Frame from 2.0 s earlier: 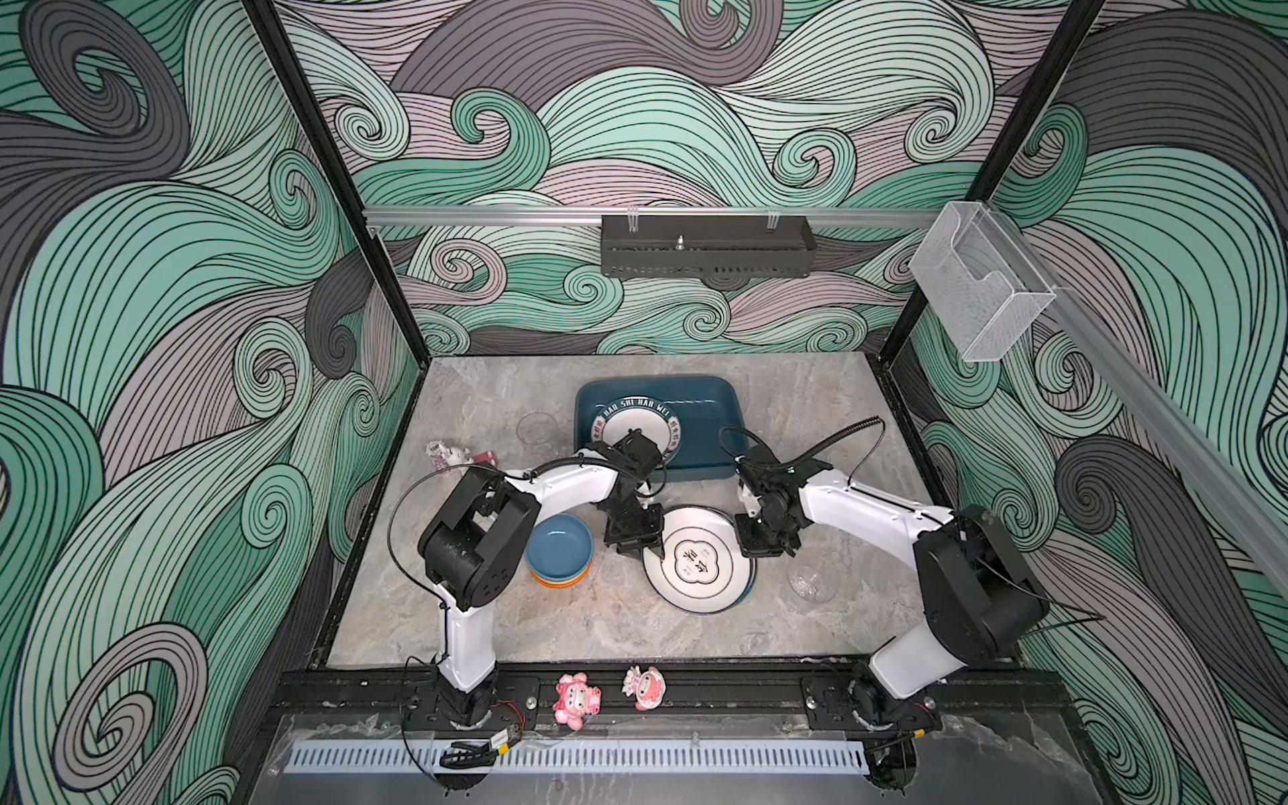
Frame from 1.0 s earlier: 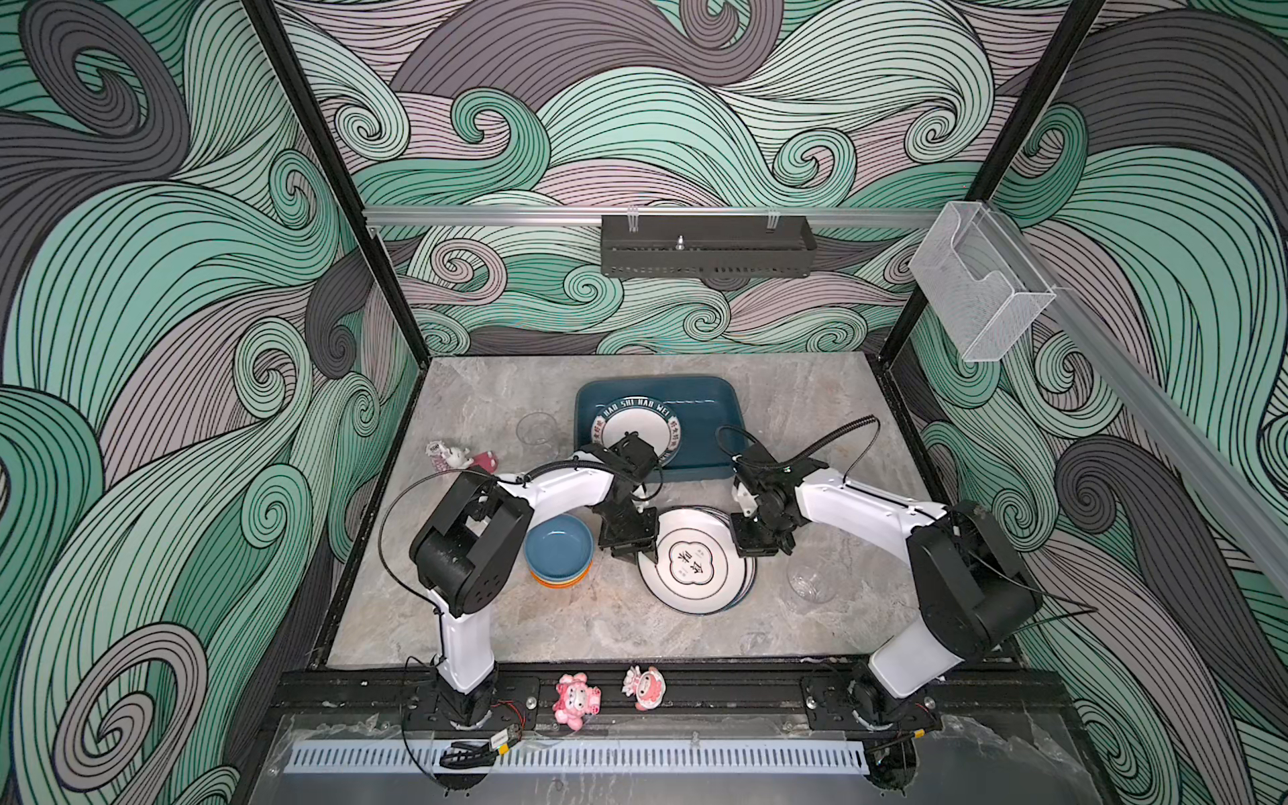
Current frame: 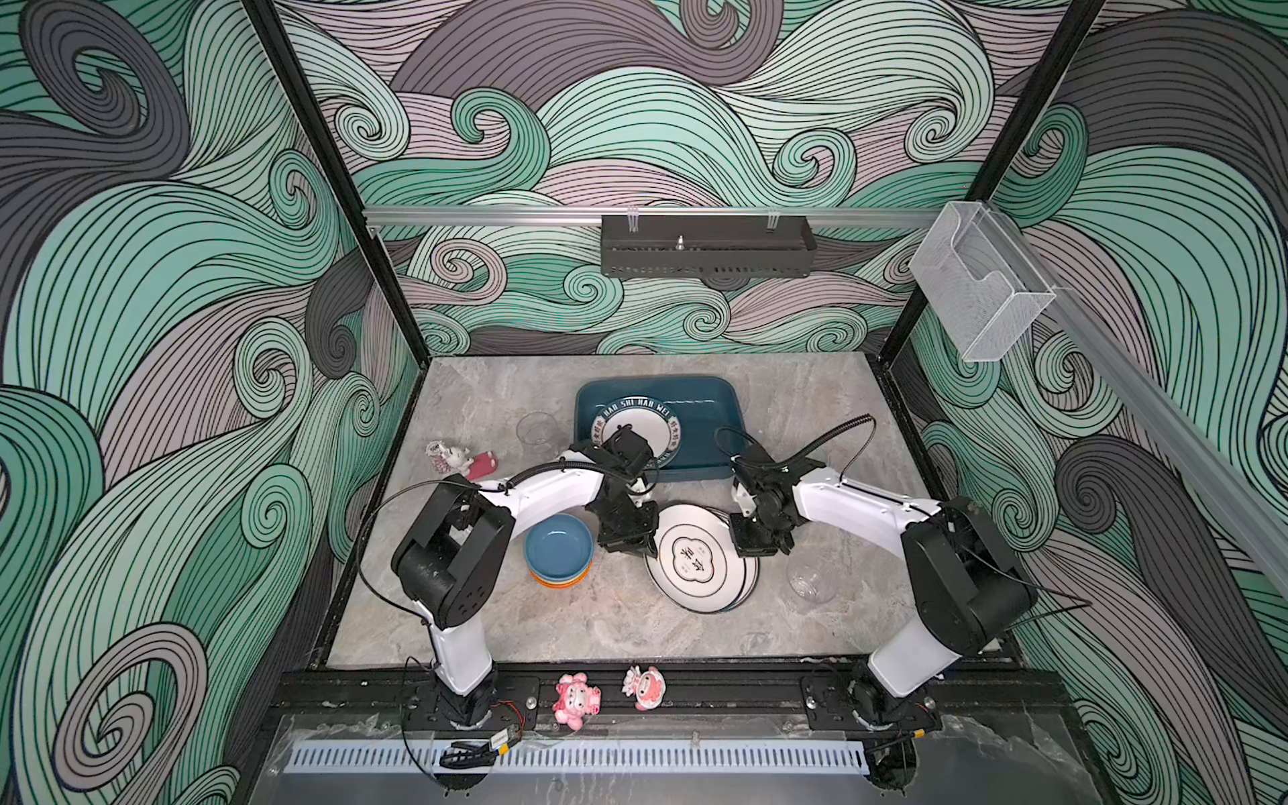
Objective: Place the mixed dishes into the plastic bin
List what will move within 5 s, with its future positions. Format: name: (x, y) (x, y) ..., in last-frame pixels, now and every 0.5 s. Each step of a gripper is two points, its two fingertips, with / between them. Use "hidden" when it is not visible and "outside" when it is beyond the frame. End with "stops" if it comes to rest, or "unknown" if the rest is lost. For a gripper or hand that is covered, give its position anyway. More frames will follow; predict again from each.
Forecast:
white plate with black cloud outline: (696, 555) (692, 547) (684, 522) (683, 490) (687, 471) (688, 463) (688, 459) (684, 444) (675, 424) (659, 420) (646, 422)
robot's left gripper: (651, 558)/(654, 557) (651, 552)/(653, 552) (643, 527)/(645, 527) (637, 501)/(638, 500) (645, 488)/(646, 487) (646, 480)/(647, 479) (629, 480)/(643, 467) (592, 489)/(614, 471) (574, 499)/(600, 481) stops
robot's right gripper: (739, 555)/(744, 555) (735, 537)/(745, 536) (736, 513)/(751, 514) (735, 485)/(750, 492) (726, 464)/(733, 470) (725, 459)/(726, 460) (727, 458)/(727, 459) (721, 444)/(722, 445) (711, 423)/(712, 424) (695, 415)/(696, 416) (676, 417)/(677, 418)

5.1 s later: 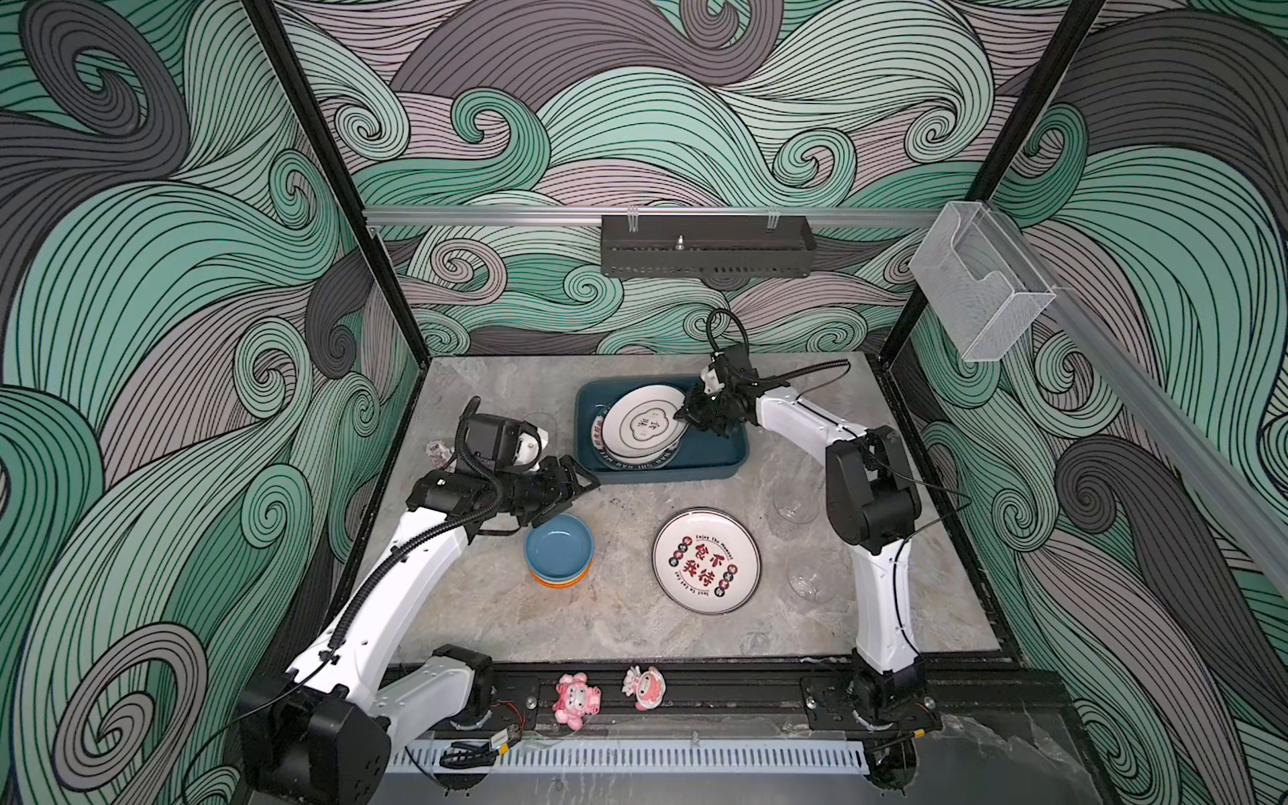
robot's left gripper: (572, 502)/(597, 482) (573, 503)/(598, 483) (574, 504)/(598, 484) (573, 506)/(597, 486) (573, 509)/(597, 488) (574, 511)/(597, 490) (574, 511)/(597, 491) (576, 512)/(599, 491) (577, 514)/(599, 493) (576, 514)/(598, 495) (597, 513)/(616, 501)
robot's right gripper: (676, 416)/(677, 417) (673, 419)/(674, 420) (671, 419)/(672, 420) (670, 421)/(673, 423) (673, 425)/(678, 428) (674, 426)/(679, 428) (673, 425)/(680, 429) (677, 427)/(683, 430) (682, 431)/(689, 434) (700, 419)/(709, 422) (728, 467)/(739, 470)

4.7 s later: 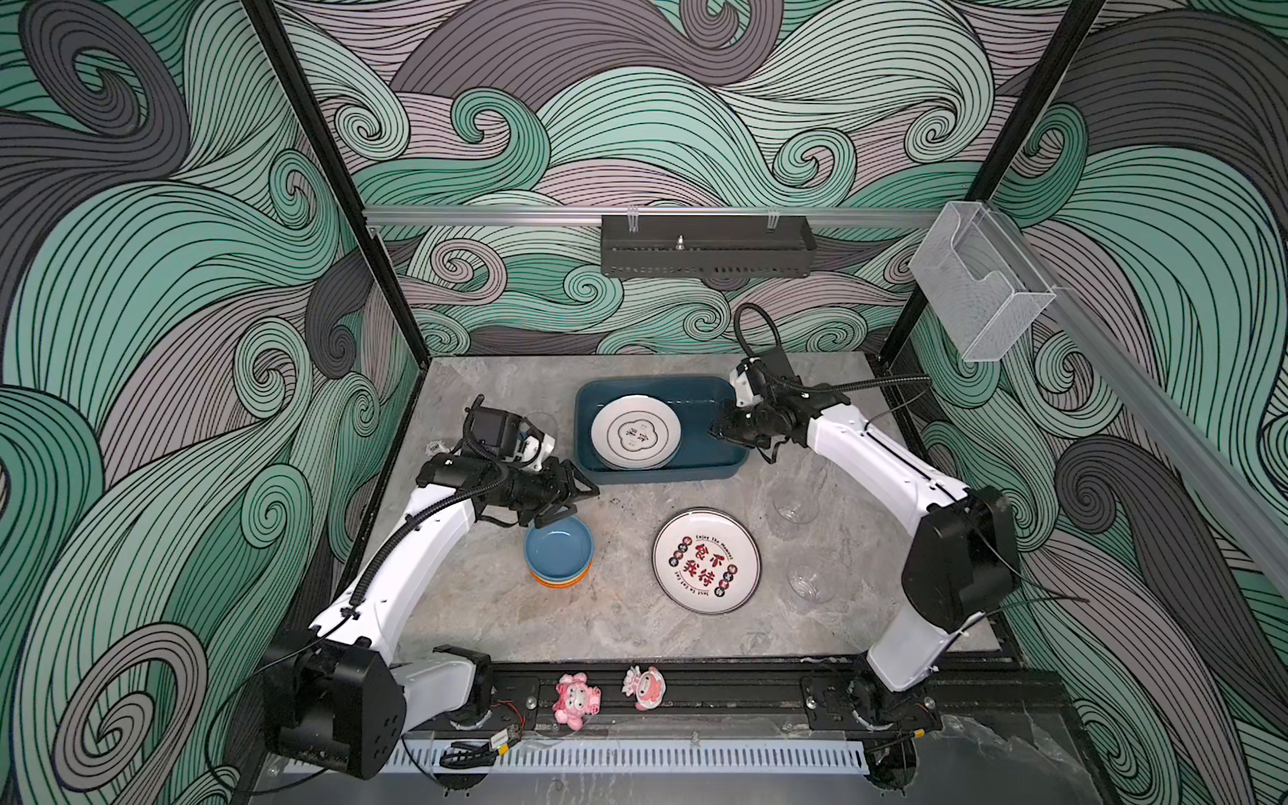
white plate with red characters: (706, 559) (706, 559) (706, 559) (706, 559) (706, 559) (707, 559) (714, 555) (708, 548) (694, 530) (681, 501) (675, 480)
robot's left gripper: (578, 509)/(598, 492) (609, 519)/(630, 509) (628, 541)/(651, 534) (640, 545)/(666, 540) (648, 548)/(670, 543) (657, 552)/(670, 549) (667, 552)/(670, 551) (663, 543)/(664, 542) (650, 528)/(652, 528) (627, 502)/(628, 502) (623, 487)/(624, 487)
robot's right gripper: (709, 431)/(719, 434) (738, 484)/(750, 487) (751, 531)/(766, 534) (752, 542)/(766, 545) (749, 541)/(764, 544) (749, 539)/(763, 542) (749, 539)/(763, 542) (749, 538)/(763, 541) (745, 527)/(760, 530) (737, 502)/(752, 507) (721, 476)/(733, 483)

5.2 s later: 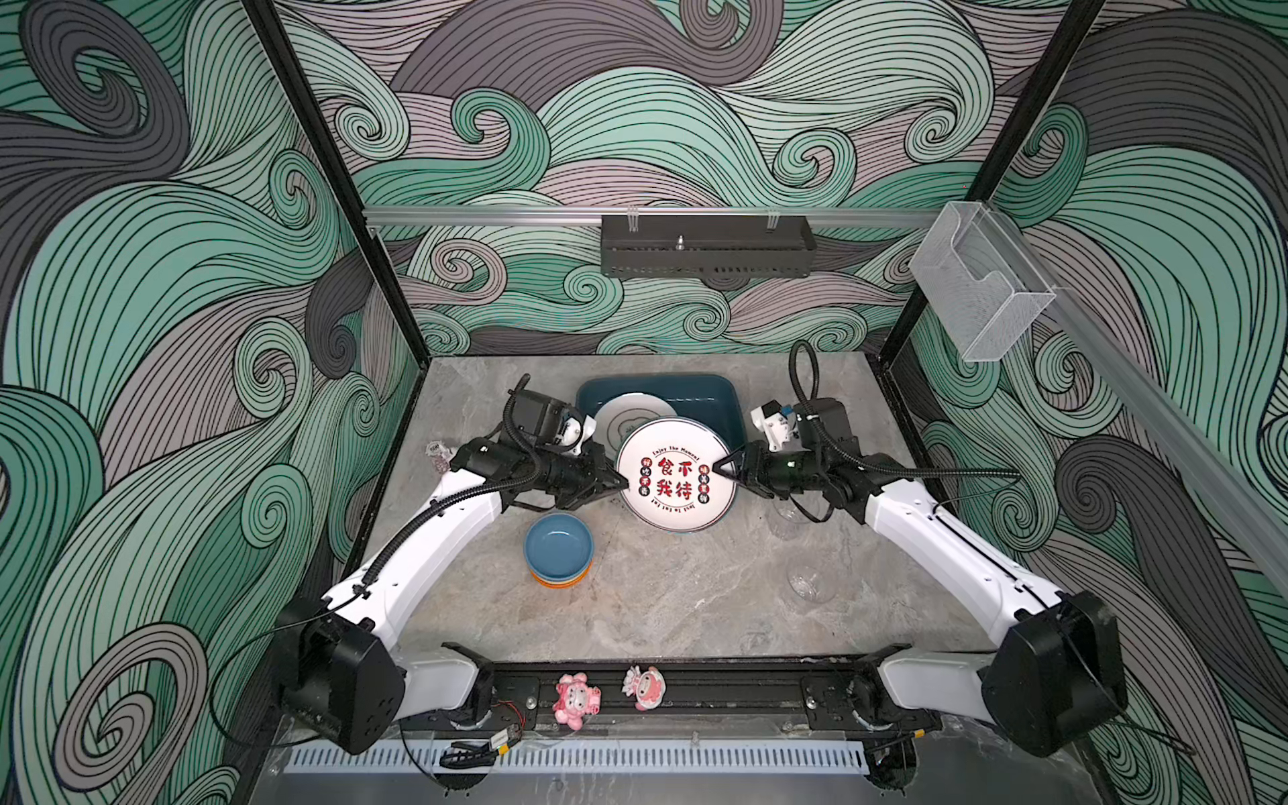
white plate with red characters: (676, 473) (675, 464) (673, 452) (669, 430) (664, 421) (654, 422) (646, 423) stops
robot's left gripper: (625, 485)/(626, 485) (624, 479)/(625, 479) (611, 480)/(625, 468) (581, 488)/(602, 471) (564, 496)/(588, 480) stops
robot's right gripper: (714, 467)/(724, 474) (712, 456)/(713, 456) (713, 447)/(714, 448) (707, 425)/(708, 426) (701, 415)/(702, 416) (690, 409)/(691, 409) (679, 412)/(680, 413) stops

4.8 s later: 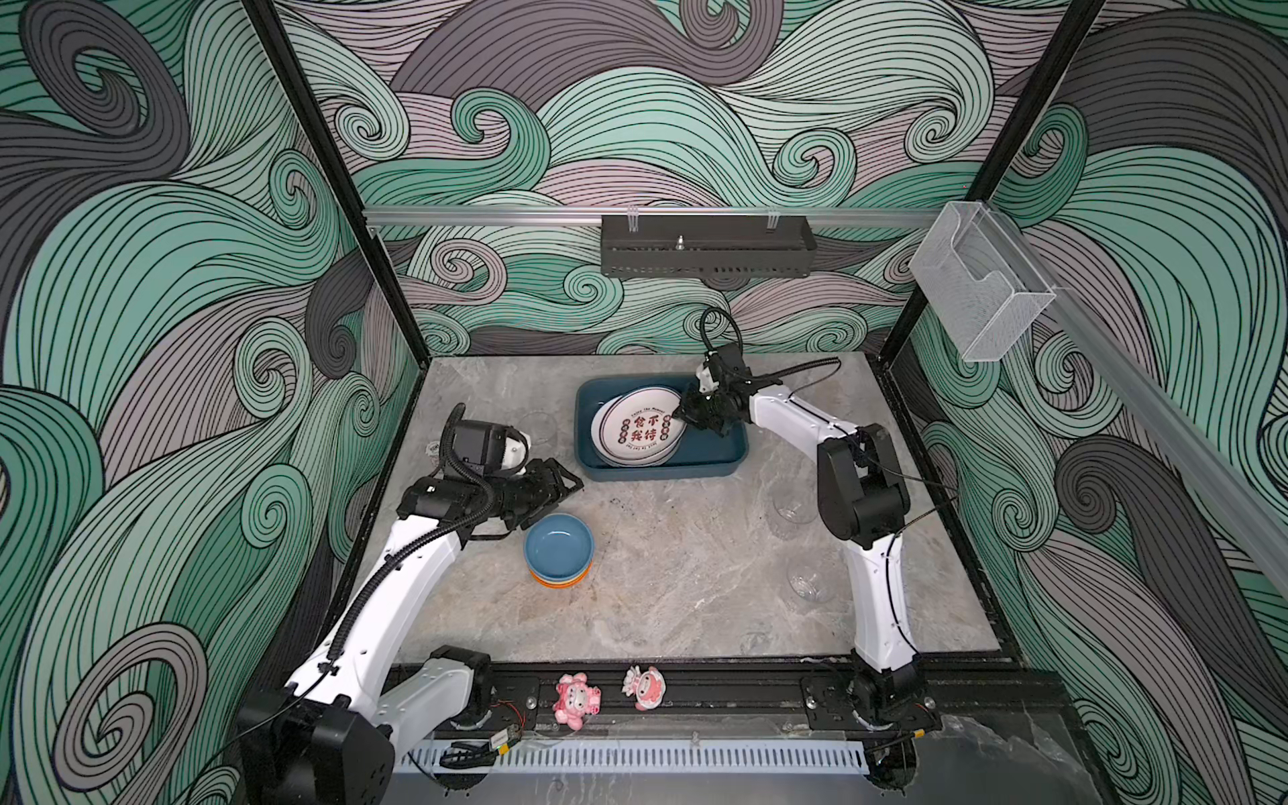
robot's left gripper: (558, 502)/(581, 483) (557, 502)/(580, 483) (558, 504)/(580, 485) (558, 504)/(580, 485) (551, 512)/(575, 493) (524, 535)/(550, 519) (507, 544)/(529, 531) (520, 558)/(533, 551) (526, 556)/(530, 554) (528, 556)/(530, 555) (532, 542)/(533, 541)
robot's right gripper: (673, 414)/(677, 417) (677, 419)/(679, 420) (678, 419)/(682, 422) (680, 422)/(686, 425) (687, 416)/(693, 419) (679, 447)/(687, 449) (669, 499)/(677, 499) (660, 519)/(669, 518) (659, 521)/(667, 520) (659, 520)/(668, 519) (659, 506)/(670, 505)

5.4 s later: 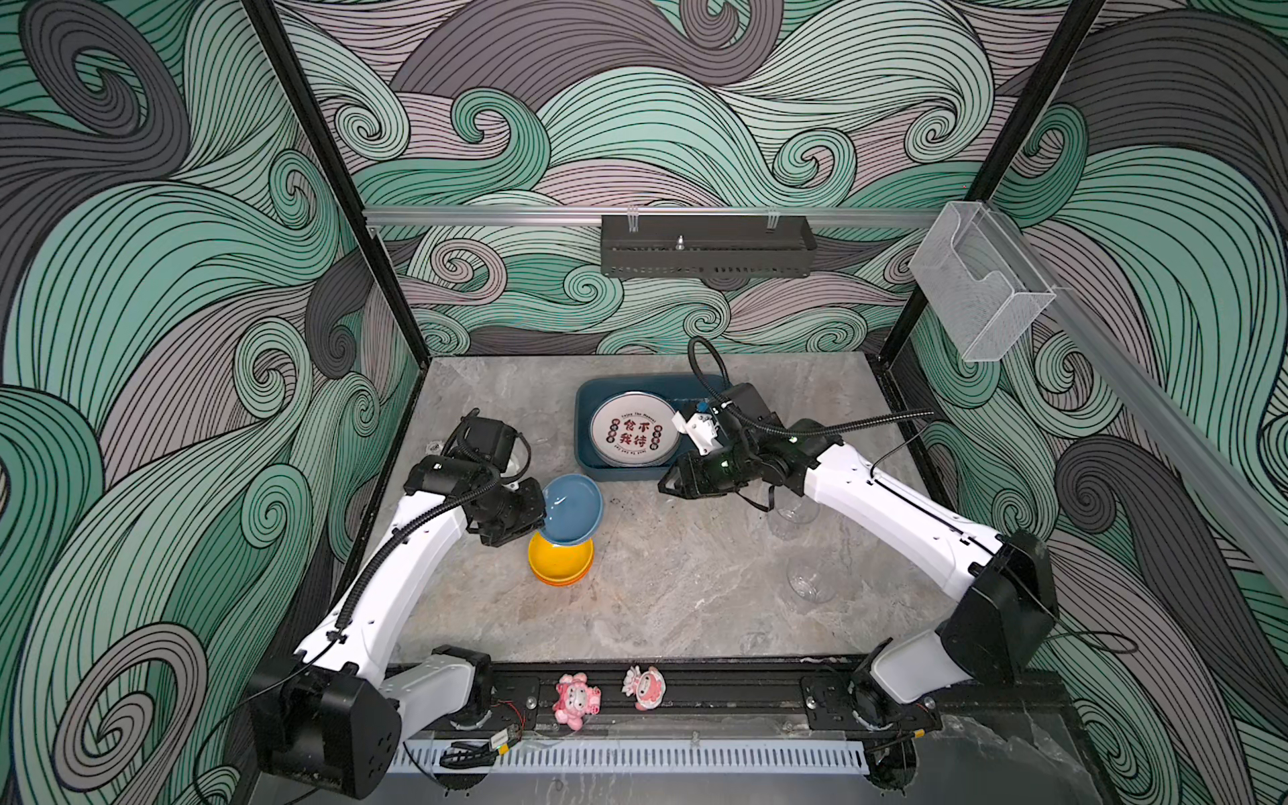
blue bowl: (570, 509) (602, 499) (622, 494) (632, 489) (640, 485) (646, 483) (656, 475) (672, 457) (682, 434) (696, 402) (698, 392)
robot's left gripper: (541, 525)/(542, 524) (572, 512)/(573, 511) (593, 502)/(594, 502) (605, 496)/(606, 496) (611, 492)/(612, 492) (614, 487)/(615, 487) (619, 478)/(629, 476) (610, 484)/(633, 479) (583, 504)/(610, 498) (564, 519)/(591, 511) (558, 520)/(585, 511)
robot's right gripper: (660, 489)/(674, 488) (666, 486)/(682, 486) (666, 475)/(685, 475) (659, 473)/(677, 474) (662, 476)/(671, 477) (671, 476)/(675, 476) (684, 467)/(686, 467) (696, 454)/(697, 453) (710, 433)/(712, 433) (722, 403)/(724, 403) (726, 394)/(727, 394)

